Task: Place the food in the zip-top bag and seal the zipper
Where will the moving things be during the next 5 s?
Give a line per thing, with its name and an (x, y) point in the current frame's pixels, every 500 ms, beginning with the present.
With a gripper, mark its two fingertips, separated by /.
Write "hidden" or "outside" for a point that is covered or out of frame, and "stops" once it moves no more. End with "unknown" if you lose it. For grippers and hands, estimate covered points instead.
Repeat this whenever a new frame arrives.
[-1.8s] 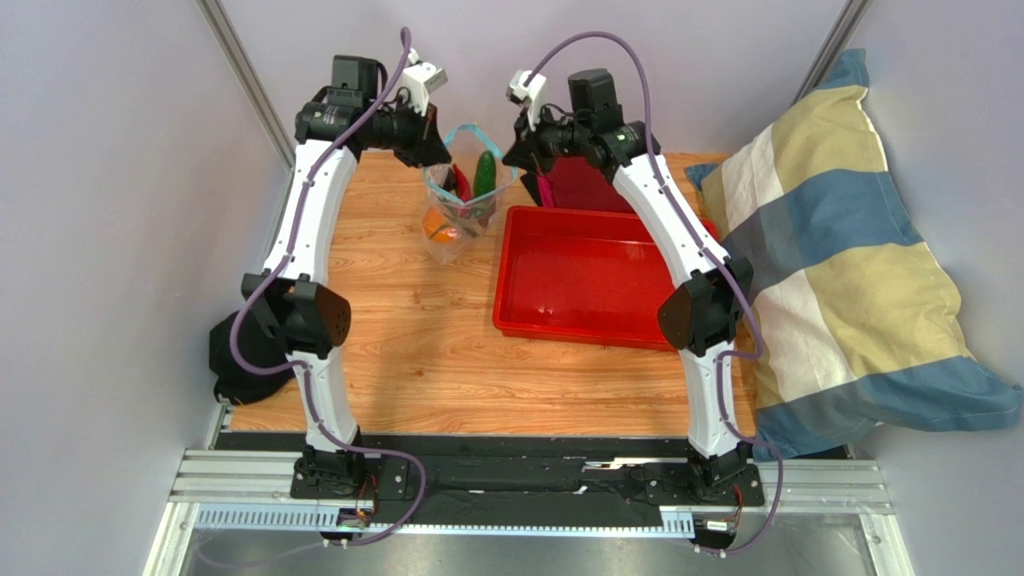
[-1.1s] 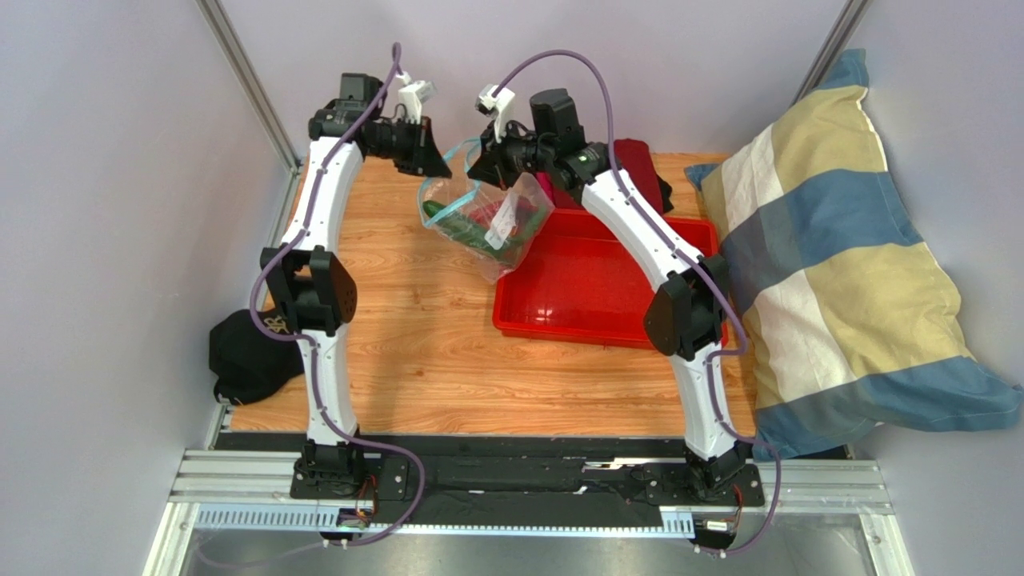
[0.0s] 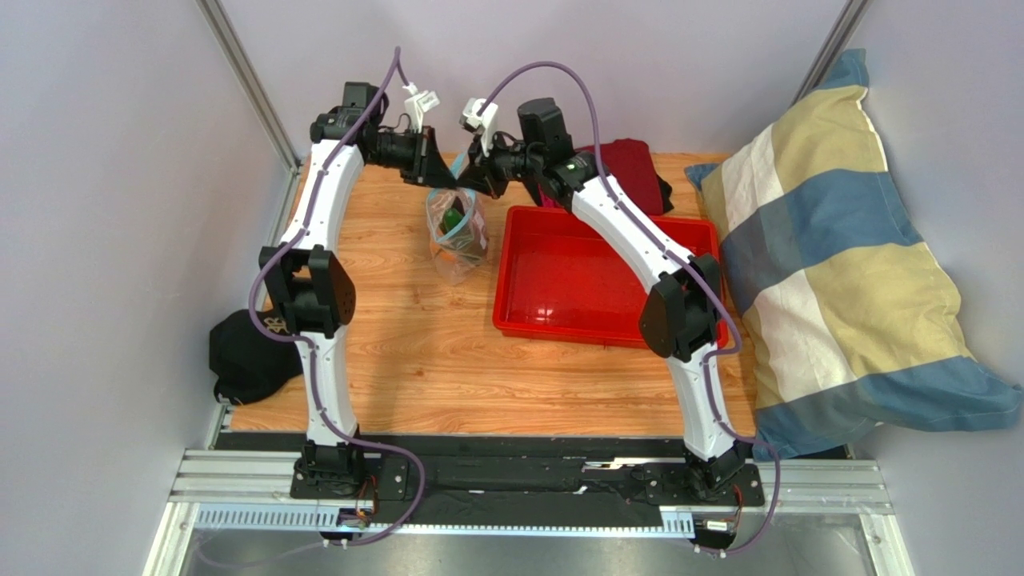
clear zip-top bag with food: (458, 224) (442, 221) (450, 227) (449, 220) (463, 218) (460, 215) (460, 204) (463, 200) (459, 207) (444, 221) (444, 220)
robot's left gripper: (458, 186)/(458, 186) (425, 190)/(425, 190) (430, 203)/(430, 203) (455, 180)/(461, 184) (459, 184)/(475, 191) (455, 197)/(474, 201) (443, 178)/(466, 183) (446, 161)/(470, 167) (456, 169)/(456, 169) (434, 196)/(434, 196) (440, 196)/(440, 196)
robot's right gripper: (457, 184)/(457, 184) (472, 175)/(472, 175) (470, 187)/(470, 187) (456, 177)/(456, 177) (449, 165)/(449, 165) (449, 161)/(449, 161) (451, 146)/(451, 146) (451, 142)/(451, 142) (447, 149)/(456, 145) (500, 166)/(519, 135) (483, 204)/(490, 174)

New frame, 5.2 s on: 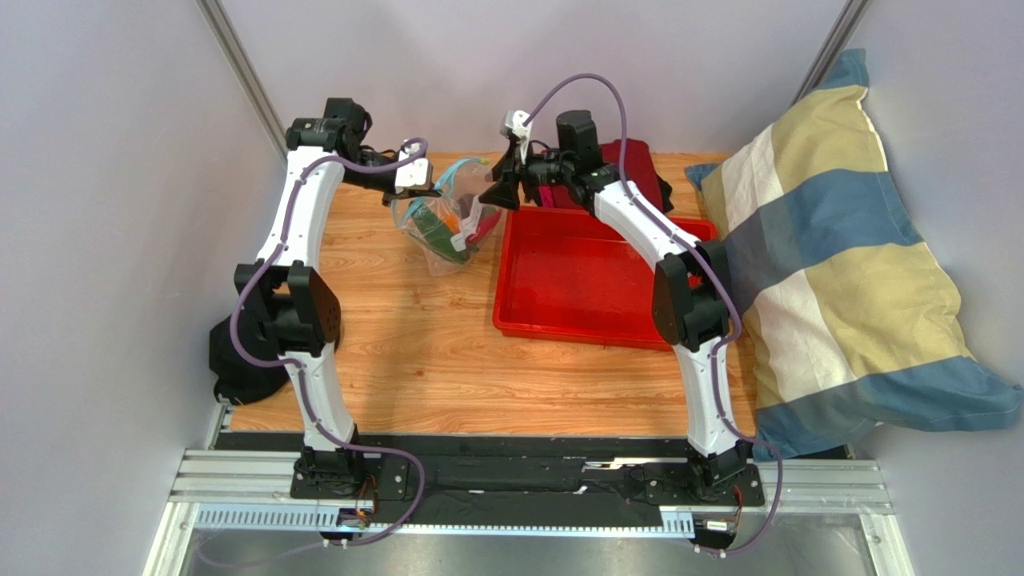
clear zip-top bag with food: (448, 216) (451, 215) (449, 219) (448, 222) (447, 222) (438, 219) (437, 226) (440, 237) stops
robot's left gripper: (441, 195)/(441, 195) (420, 184)/(425, 204) (459, 158)/(466, 172) (463, 159)/(469, 173) (467, 172)/(467, 172) (462, 161)/(462, 161) (473, 189)/(473, 189) (474, 193)/(474, 193) (476, 182)/(476, 182) (476, 184)/(476, 184) (481, 177)/(483, 190)

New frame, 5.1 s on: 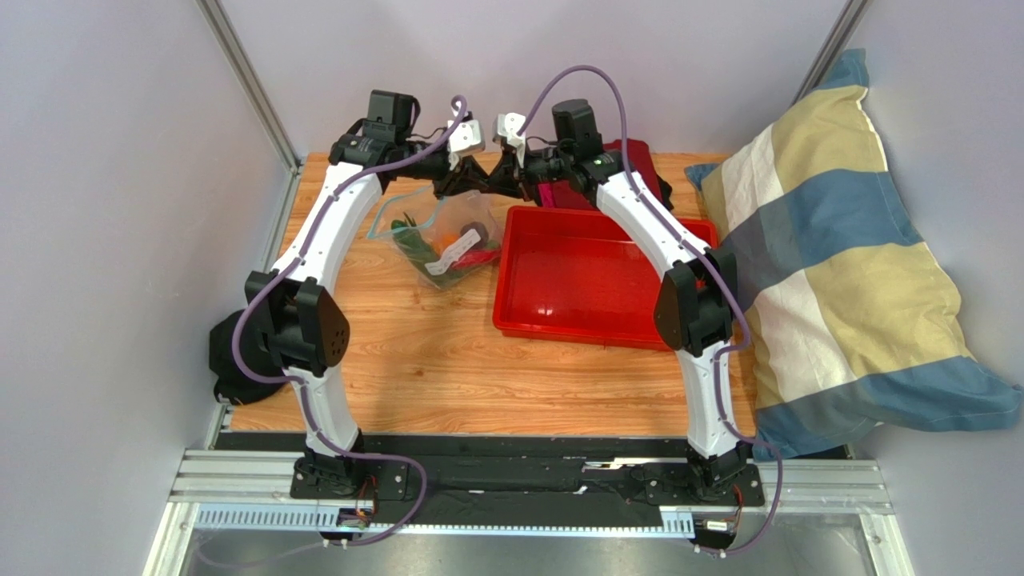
clear zip-top bag with food: (442, 237) (442, 237) (443, 237) (443, 237) (443, 237) (444, 236) (438, 235) (423, 248) (395, 278) (389, 271) (379, 276)
robot's left gripper: (488, 179)/(489, 186) (485, 181)/(486, 190) (481, 186)/(481, 186) (472, 189)/(472, 189) (453, 193)/(453, 193) (430, 201)/(430, 201) (372, 209)/(372, 209) (353, 221)/(353, 221) (333, 231)/(333, 231) (347, 208)/(347, 208) (316, 180)/(350, 188)
robot's right gripper: (479, 191)/(479, 191) (479, 194)/(479, 194) (479, 195)/(479, 195) (478, 195)/(478, 195) (491, 190)/(491, 190) (496, 191)/(496, 191) (499, 190)/(499, 190) (499, 196)/(499, 196) (513, 213)/(513, 213) (522, 227)/(530, 198) (558, 182)/(583, 163)

